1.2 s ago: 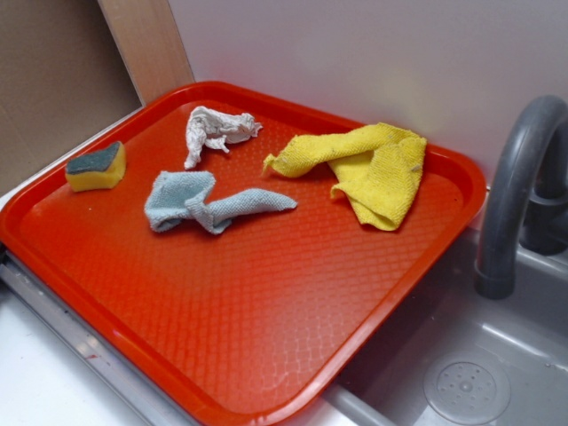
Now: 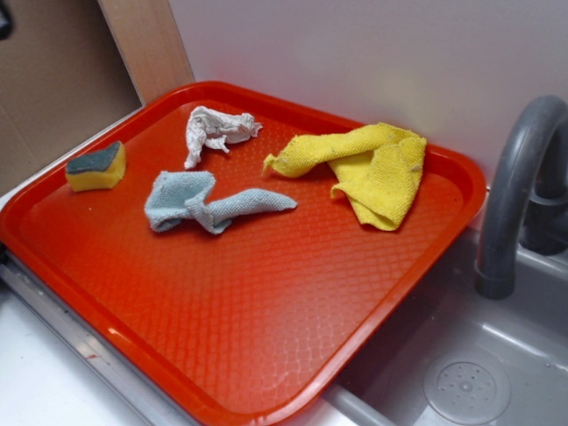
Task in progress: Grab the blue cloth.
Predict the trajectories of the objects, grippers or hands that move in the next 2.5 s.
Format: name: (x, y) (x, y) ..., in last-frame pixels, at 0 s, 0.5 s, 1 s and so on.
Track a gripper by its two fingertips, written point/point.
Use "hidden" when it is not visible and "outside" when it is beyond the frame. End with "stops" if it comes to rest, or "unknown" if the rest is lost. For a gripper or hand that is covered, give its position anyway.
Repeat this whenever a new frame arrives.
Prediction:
blue cloth: (208, 201) (208, 201) (208, 201) (208, 201) (200, 205) (185, 179)
robot's right gripper: outside/(3, 16) (139, 24)/(114, 60) (167, 134)/(133, 169) (201, 164)/(183, 199) (197, 207)/(176, 241) (176, 180)/(171, 197)

